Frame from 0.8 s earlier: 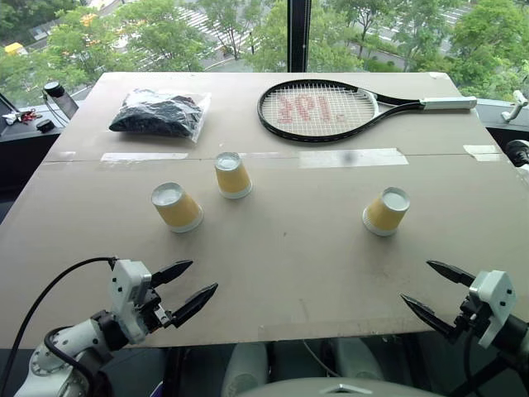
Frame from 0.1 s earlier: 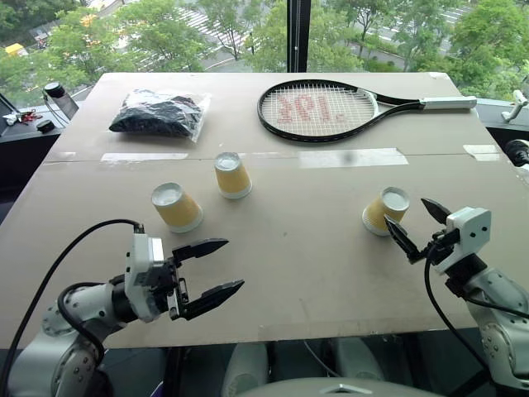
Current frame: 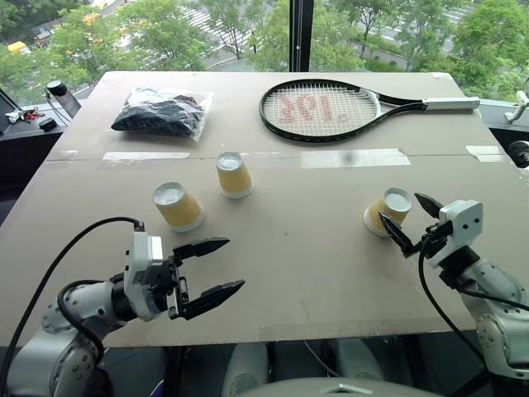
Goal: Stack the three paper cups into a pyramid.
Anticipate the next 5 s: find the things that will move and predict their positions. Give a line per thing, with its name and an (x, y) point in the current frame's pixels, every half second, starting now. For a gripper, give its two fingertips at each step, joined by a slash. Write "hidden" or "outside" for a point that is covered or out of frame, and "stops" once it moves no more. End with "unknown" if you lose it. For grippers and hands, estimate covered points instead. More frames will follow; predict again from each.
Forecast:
yellow paper cup: (386, 212) (387, 212) (359, 187) (334, 177) (319, 180) (314, 182) (314, 184) (315, 185) (315, 185) (315, 185) (320, 185)
yellow paper cup: (177, 208) (177, 208) (177, 208) (177, 208) (177, 208) (177, 207) (178, 207) (178, 207) (181, 206) (226, 207) (264, 194)
left gripper: (230, 240)/(246, 280) (228, 241)/(243, 283) (213, 229)/(232, 267) (202, 225)/(224, 259) (197, 225)/(220, 257) (188, 218)/(213, 247) (174, 204)/(202, 224) (160, 189)/(191, 201) (163, 190)/(191, 198) (210, 188)/(234, 202) (252, 176)/(272, 188)
right gripper: (414, 194)/(379, 212) (401, 190)/(373, 203) (370, 165)/(344, 180) (343, 154)/(320, 172) (329, 158)/(306, 175) (327, 165)/(306, 187) (337, 179)/(321, 214) (347, 193)/(337, 241) (353, 200)/(341, 249) (354, 202)/(341, 252) (369, 209)/(347, 254)

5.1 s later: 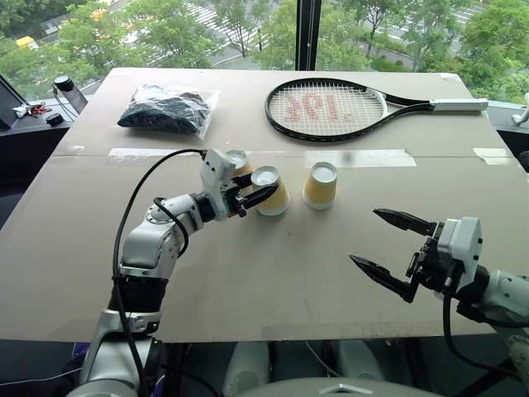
yellow paper cup: (270, 191) (285, 184) stops
yellow paper cup: (241, 173) (241, 173) (241, 173) (241, 173) (241, 173) (241, 173) (245, 174) (258, 141) (276, 145) (294, 149) (309, 152)
left gripper: (260, 173)/(279, 184) (276, 167)/(294, 181) (283, 166)/(300, 181) (279, 165)/(300, 188) (244, 189)/(264, 210) (220, 154)/(245, 172) (235, 155)/(255, 169) (246, 120)/(267, 133) (261, 116)/(281, 133) (276, 112)/(294, 133) (270, 117)/(288, 141)
right gripper: (373, 210)/(349, 255) (389, 216)/(359, 255) (399, 222)/(369, 261) (400, 219)/(369, 258) (394, 213)/(366, 251) (388, 208)/(360, 251) (389, 211)/(361, 254) (390, 211)/(362, 255) (401, 214)/(371, 256) (413, 216)/(379, 257) (422, 216)/(388, 253)

